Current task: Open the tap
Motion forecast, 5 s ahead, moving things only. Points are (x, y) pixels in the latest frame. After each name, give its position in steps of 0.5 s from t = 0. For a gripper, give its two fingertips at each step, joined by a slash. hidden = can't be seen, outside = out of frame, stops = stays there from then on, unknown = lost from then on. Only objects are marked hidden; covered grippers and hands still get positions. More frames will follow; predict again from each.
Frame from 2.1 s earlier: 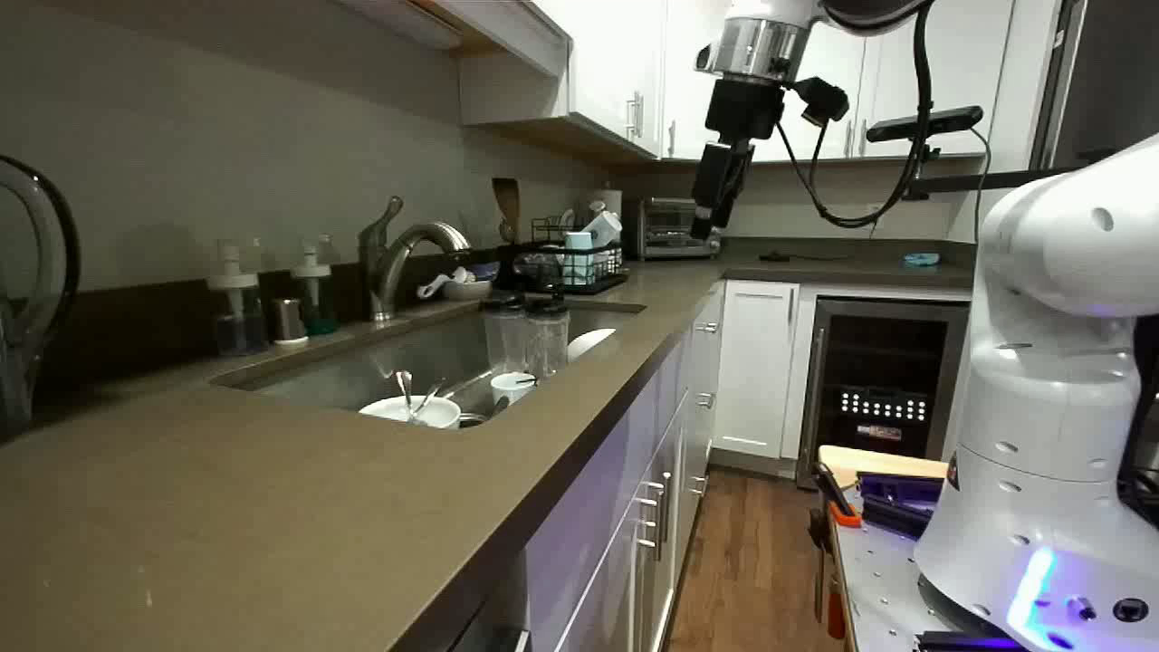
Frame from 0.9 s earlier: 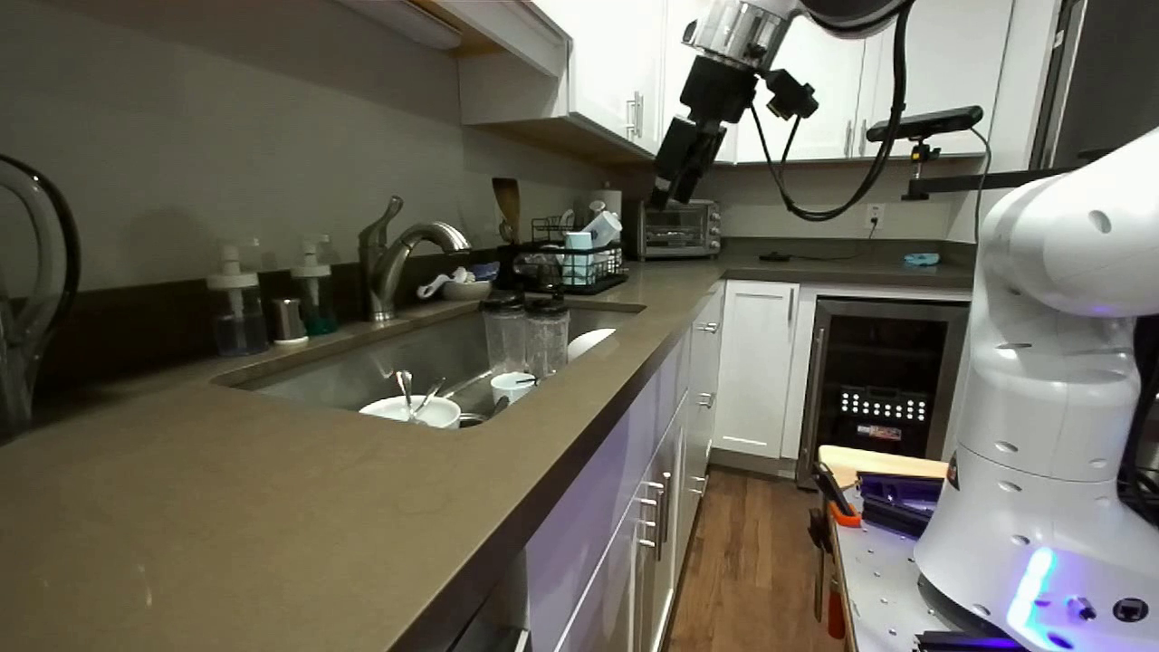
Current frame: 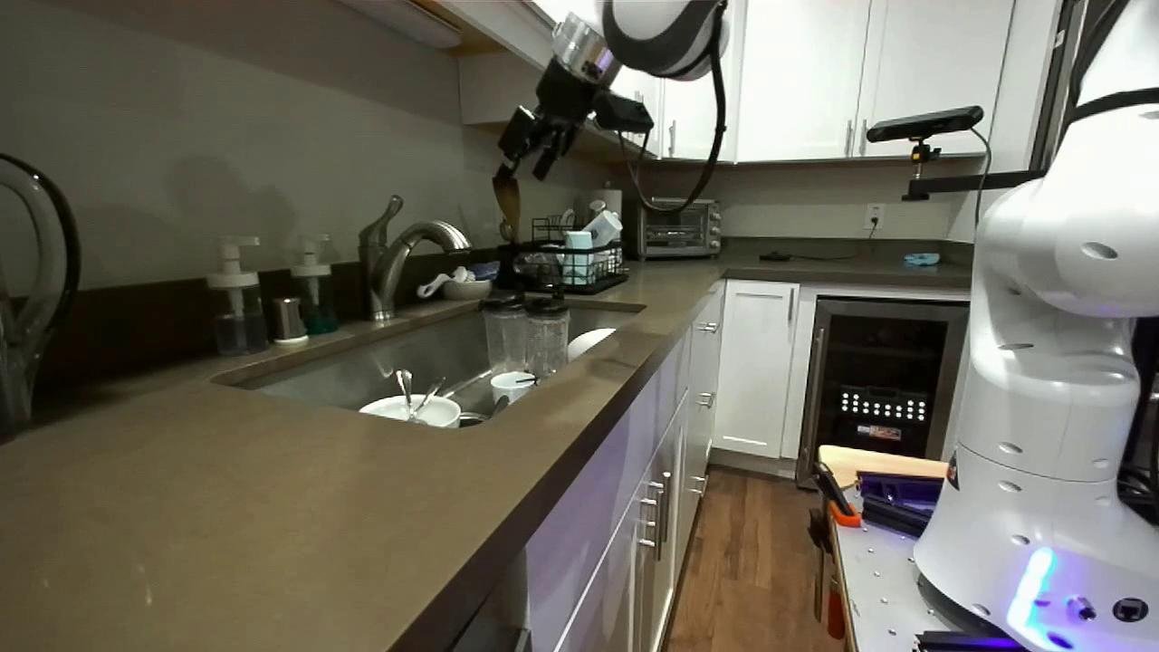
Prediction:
gripper: (537, 179)/(503, 181) (470, 172)/(446, 173) (434, 181)/(428, 182) (422, 199)/(421, 199) (406, 202)/(405, 202) (389, 209)/(388, 209) (398, 218)/(397, 218) (399, 221)/(399, 221) (398, 221)/(397, 221) (397, 214)/(396, 214) (397, 170)/(395, 170)

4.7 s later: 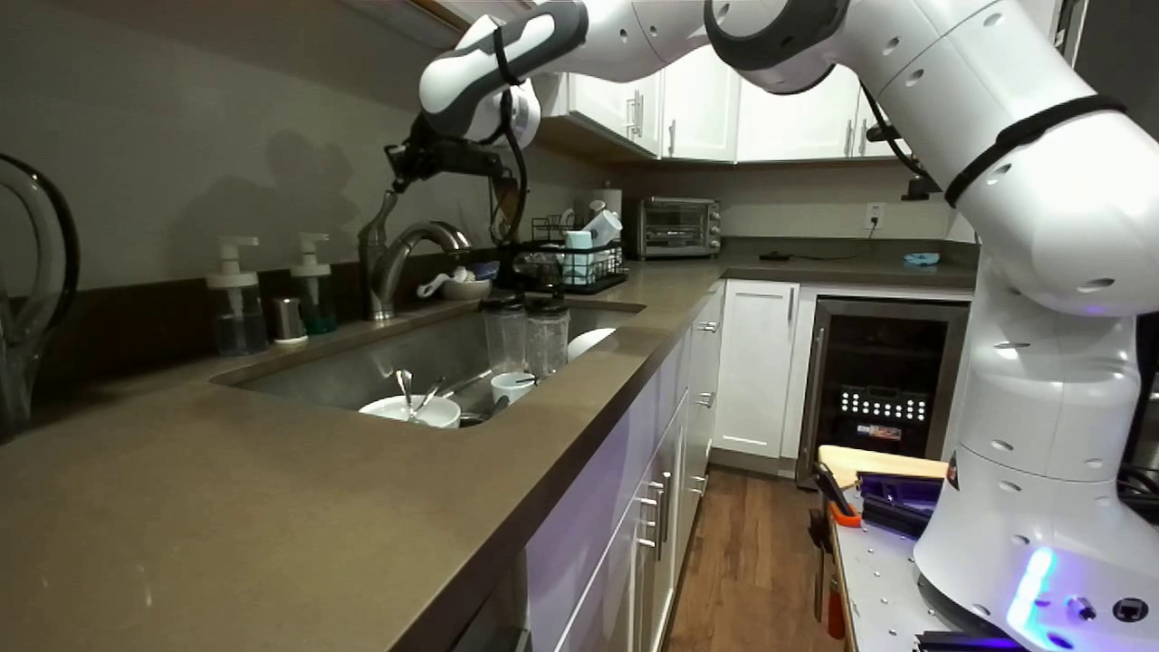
gripper: (398, 190)/(397, 190) (402, 173)/(401, 173) (408, 197)/(407, 197) (408, 205)/(407, 205) (401, 217)/(401, 217) (394, 215)/(393, 215) (394, 215)/(393, 215) (391, 211)/(389, 211) (390, 211)/(389, 211) (388, 211)/(388, 211) (383, 204)/(382, 204)

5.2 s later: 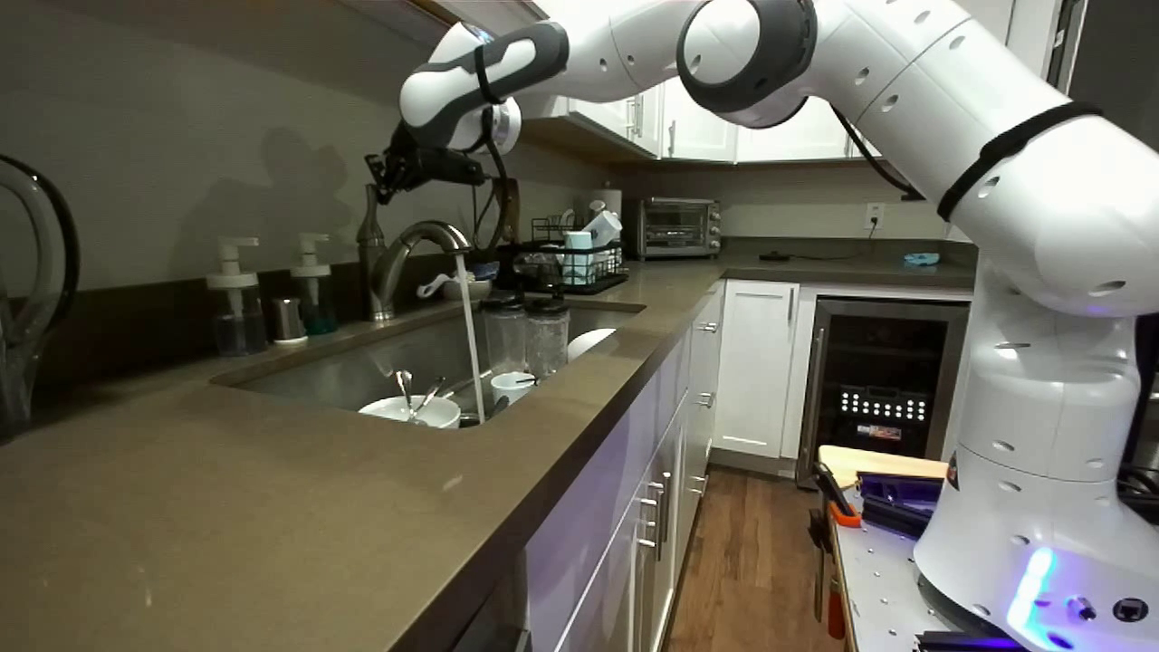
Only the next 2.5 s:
gripper: (382, 201)/(382, 201) (384, 200)/(383, 200) (386, 203)/(385, 203) (401, 215)/(400, 215) (425, 209)/(424, 209) (474, 206)/(473, 206)

